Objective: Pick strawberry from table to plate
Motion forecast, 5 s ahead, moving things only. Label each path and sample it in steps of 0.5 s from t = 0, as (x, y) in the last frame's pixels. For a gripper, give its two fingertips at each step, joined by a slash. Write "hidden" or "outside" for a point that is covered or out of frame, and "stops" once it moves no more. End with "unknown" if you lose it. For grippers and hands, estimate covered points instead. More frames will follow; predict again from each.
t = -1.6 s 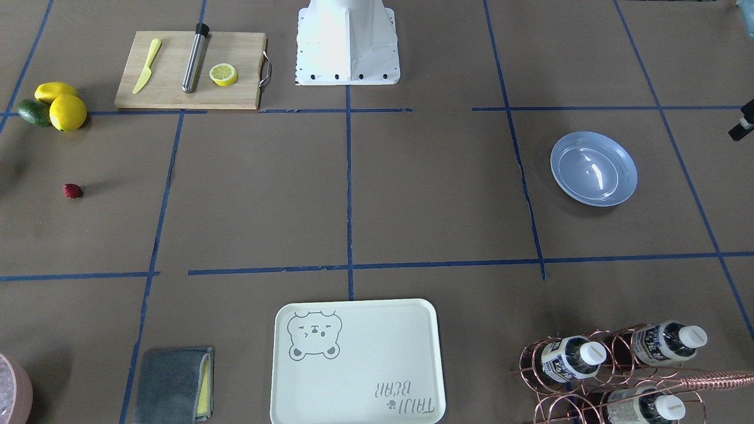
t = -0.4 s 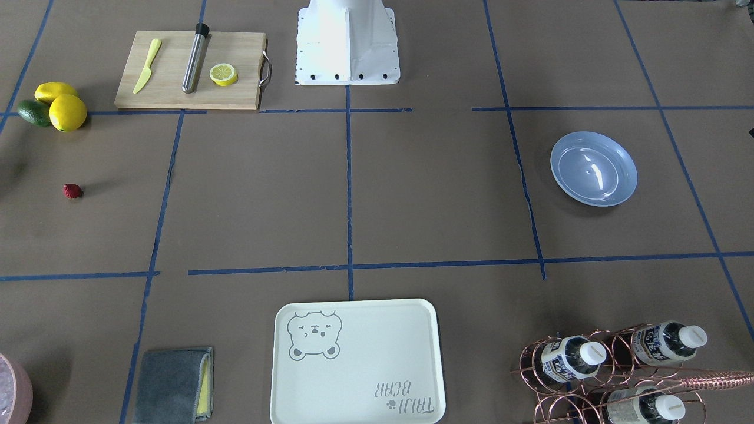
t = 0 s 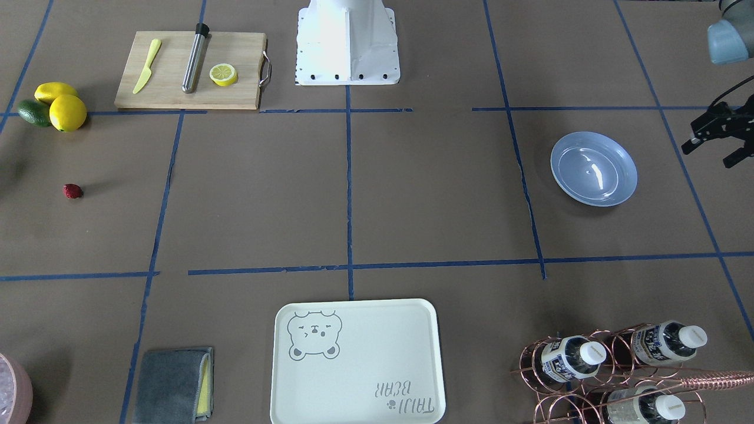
blue plate: (594, 168) (591, 168) (588, 168) (584, 169) (538, 174) (428, 160) (351, 154) (344, 167) (348, 172) stops
robot's left gripper: (722, 165)/(682, 152) (644, 183)/(608, 172) (639, 184)/(608, 176) (621, 181)/(616, 179) (581, 180)/(579, 179) (456, 168)/(454, 167) (382, 164)/(380, 164) (382, 174)/(381, 174) (387, 177)/(385, 176) (393, 174)/(377, 170) (422, 161)/(389, 154)
robot's right gripper: outside outside outside outside outside outside outside outside outside outside (45, 181)/(2, 184)

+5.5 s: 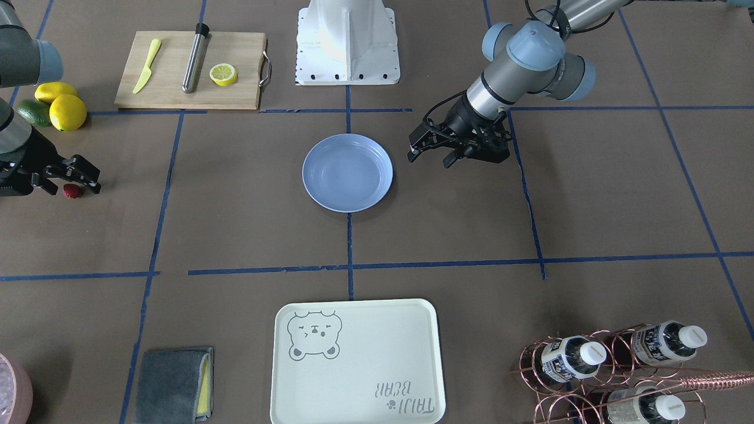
red strawberry: (73, 191) (71, 189) (69, 188) (91, 186) (158, 181) (226, 176) (303, 173) (344, 173) stops
robot's left gripper: (439, 168)/(406, 162) (444, 172)/(411, 168) (445, 175)/(412, 171) (445, 177)/(412, 173) (445, 175)/(411, 170) (449, 173)/(415, 168) (460, 165)/(426, 159) stops
robot's right gripper: (97, 192)/(58, 193) (96, 194)/(57, 195) (89, 191)/(61, 191) (87, 185)/(73, 186) (134, 180)/(122, 181) (238, 176)/(226, 176) (336, 172)/(324, 171) (357, 177)/(345, 176) (355, 176)/(343, 174) stops

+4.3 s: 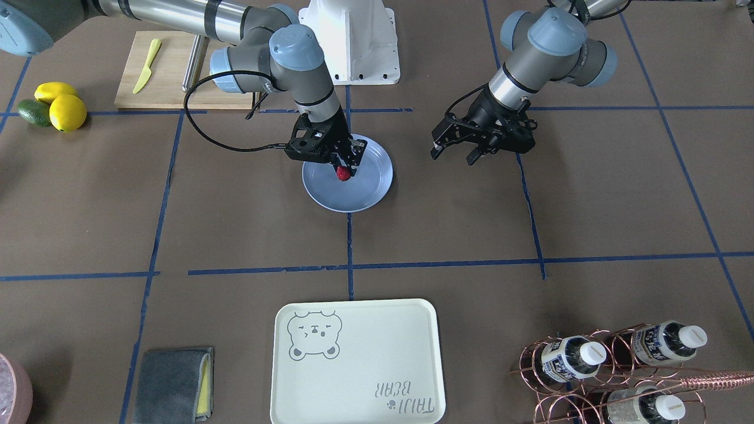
robot's left gripper: (463, 165)/(430, 160) (463, 164)/(429, 159) (463, 164)/(429, 158) (507, 169)/(472, 164) (611, 181)/(570, 171) (747, 185)/(698, 172) outside outside/(753, 149) outside/(749, 141) stops
robot's right gripper: (355, 175)/(343, 174) (356, 176)/(341, 173) (365, 171)/(335, 167) (306, 153)/(270, 149) (149, 152)/(108, 155) outside outside outside stops

